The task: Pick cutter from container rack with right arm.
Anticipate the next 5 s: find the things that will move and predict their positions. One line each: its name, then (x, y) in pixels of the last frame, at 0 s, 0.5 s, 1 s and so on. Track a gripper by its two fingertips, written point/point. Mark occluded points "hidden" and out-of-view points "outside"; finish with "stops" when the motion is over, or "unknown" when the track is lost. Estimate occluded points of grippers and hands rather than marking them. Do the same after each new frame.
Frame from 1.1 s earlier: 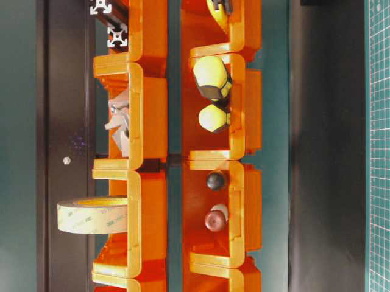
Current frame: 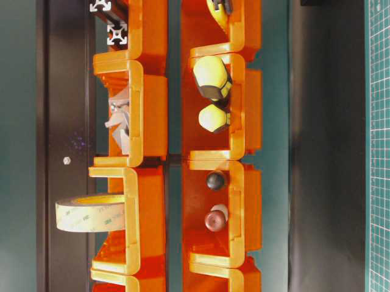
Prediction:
yellow utility cutter: (221, 11) (221, 11) (221, 11) (221, 11) (221, 11) (221, 11) (218, 12) (195, 15) (148, 16) (102, 70) (277, 148)
black robot gripper: outside outside outside outside outside (210, 9)/(247, 1) (209, 9)/(232, 5) (180, 9)/(200, 7) (112, 9)/(128, 9) (33, 55)/(57, 50) (248, 154)/(293, 135)

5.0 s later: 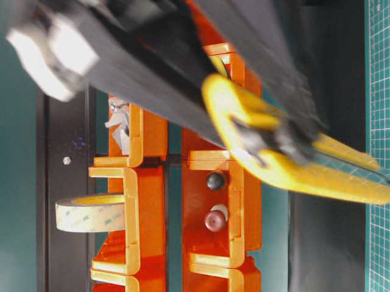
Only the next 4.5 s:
yellow utility cutter: (292, 153) (338, 210) (364, 200) (379, 167) hidden hidden hidden hidden hidden hidden
black robot gripper: (268, 161)/(314, 141) (325, 215)/(358, 202) (359, 211)/(388, 193) (368, 176)/(382, 156) (312, 140)/(339, 117) (257, 103)/(297, 78) (175, 52)/(190, 24) outside outside outside

